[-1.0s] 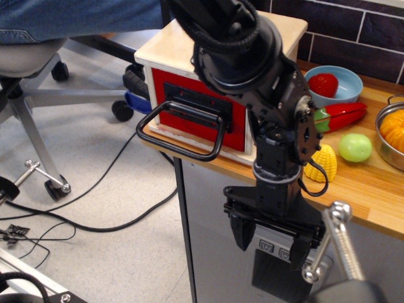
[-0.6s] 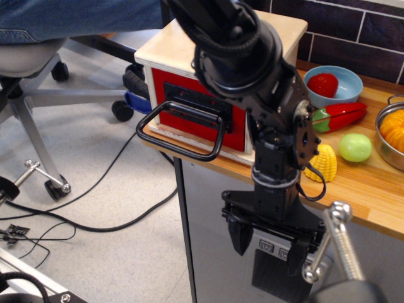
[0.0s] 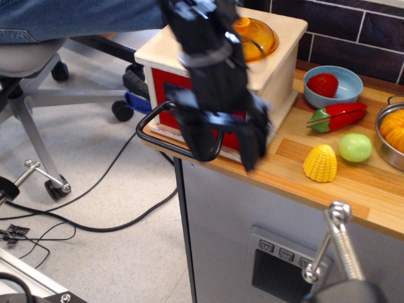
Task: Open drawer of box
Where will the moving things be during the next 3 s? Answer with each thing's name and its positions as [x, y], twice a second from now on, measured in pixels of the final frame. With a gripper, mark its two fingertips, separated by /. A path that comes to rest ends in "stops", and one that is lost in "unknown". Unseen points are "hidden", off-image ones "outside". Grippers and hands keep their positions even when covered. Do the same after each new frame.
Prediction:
red-fronted wooden drawer with black handle: [193, 115] [193, 115] [193, 115] [192, 116] [187, 124] [179, 137] [169, 149]
red jar with barcode label: hidden hidden hidden hidden hidden [203, 104] [184, 125]
black robot gripper: [202, 158]/[250, 170] [161, 120]/[206, 131] [155, 117]/[199, 129] [157, 139]/[201, 154] [148, 152]/[193, 168] [132, 176]/[175, 196] [112, 203]/[155, 227]

